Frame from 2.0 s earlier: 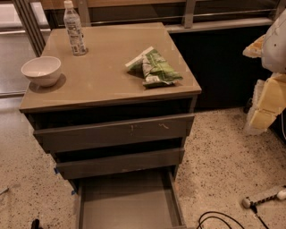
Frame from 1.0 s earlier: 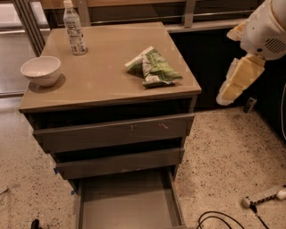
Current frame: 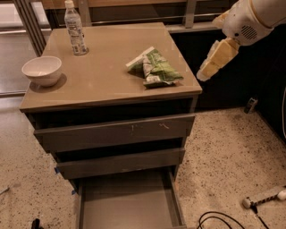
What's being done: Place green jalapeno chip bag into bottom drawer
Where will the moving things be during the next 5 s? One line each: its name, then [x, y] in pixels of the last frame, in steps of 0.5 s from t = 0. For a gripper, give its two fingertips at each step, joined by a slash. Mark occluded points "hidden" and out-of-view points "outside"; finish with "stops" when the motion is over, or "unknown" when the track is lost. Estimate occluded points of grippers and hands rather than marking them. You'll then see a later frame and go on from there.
green jalapeno chip bag: [154, 68] [154, 68] [154, 68] [154, 68] [154, 68] [154, 68] [152, 67] [151, 66] [151, 68] [149, 73] [149, 78]
robot gripper: [202, 78]/[214, 22] [184, 71]/[199, 22] [168, 70]/[181, 26] [156, 72]/[166, 32] [152, 74]/[158, 41] [148, 74]/[151, 50] [144, 67]/[144, 62] [144, 65]/[143, 62] [143, 66]/[142, 63] [141, 71]/[141, 68] [141, 76]/[140, 73]

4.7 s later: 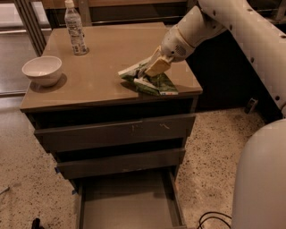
green jalapeno chip bag: [148, 78] [149, 79] [150, 89] [150, 106] [149, 125] [148, 145] [148, 159] [149, 166] [151, 172] [150, 179] [150, 186]
robot gripper: [140, 76]/[139, 73] [142, 76]/[141, 74] [142, 87]/[141, 84] [143, 104]/[141, 101] [143, 125]/[141, 122] [143, 146]/[142, 143] [143, 160]/[142, 157] [144, 168]/[143, 165] [147, 176]/[146, 173] [147, 183]/[146, 180] [147, 190]/[146, 187]

